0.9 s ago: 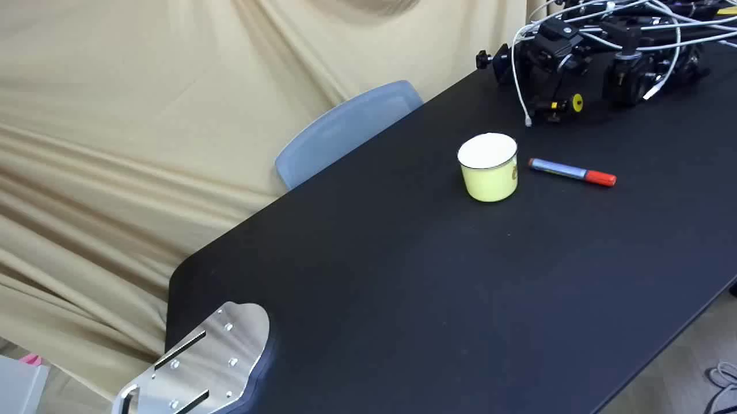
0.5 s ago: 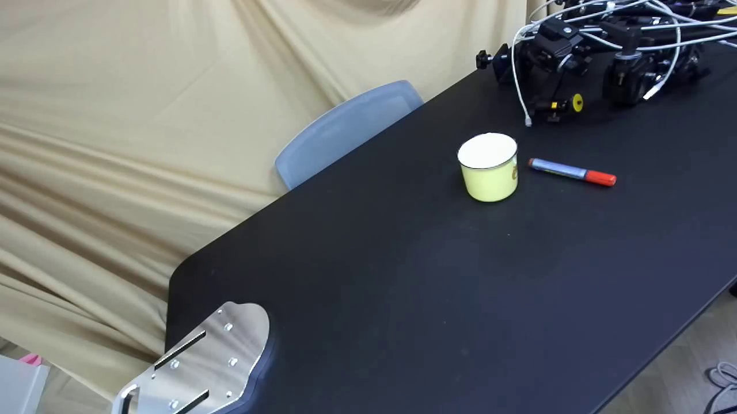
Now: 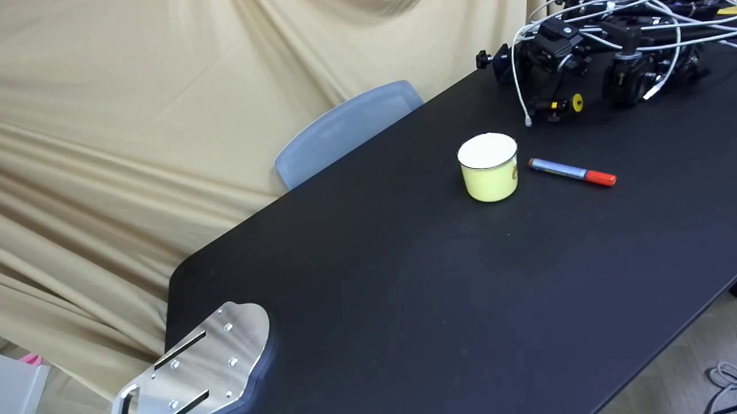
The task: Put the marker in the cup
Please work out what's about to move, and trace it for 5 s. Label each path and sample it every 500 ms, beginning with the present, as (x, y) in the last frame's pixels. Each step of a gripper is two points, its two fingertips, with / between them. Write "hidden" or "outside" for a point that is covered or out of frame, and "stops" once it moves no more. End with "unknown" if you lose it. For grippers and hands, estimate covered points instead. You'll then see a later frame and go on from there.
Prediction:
blue marker with red cap: (572, 173) (572, 173) (572, 173) (572, 173) (572, 173) (572, 173) (573, 171) (573, 169) (573, 166) (574, 144) (575, 114)
black robot gripper: outside outside outside (600, 120)/(633, 82) (605, 137)/(637, 99) (609, 155)/(640, 116) (610, 168)/(637, 133) (606, 174)/(624, 149) (602, 180)/(611, 166) (604, 156)/(610, 146) (608, 122)/(614, 112)

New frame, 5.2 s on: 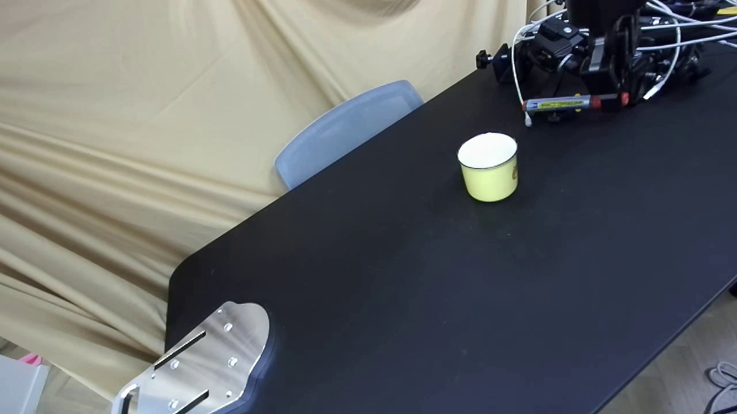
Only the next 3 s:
blue marker with red cap: (576, 102) (566, 95) (542, 116) (530, 131) (521, 139) (507, 150) (496, 159)
black robot gripper: (609, 108)/(615, 99) (601, 94)/(605, 83) (572, 111)/(575, 100) (556, 126)/(559, 116) (544, 136)/(547, 125) (528, 144)/(539, 127) (515, 148)/(536, 123)

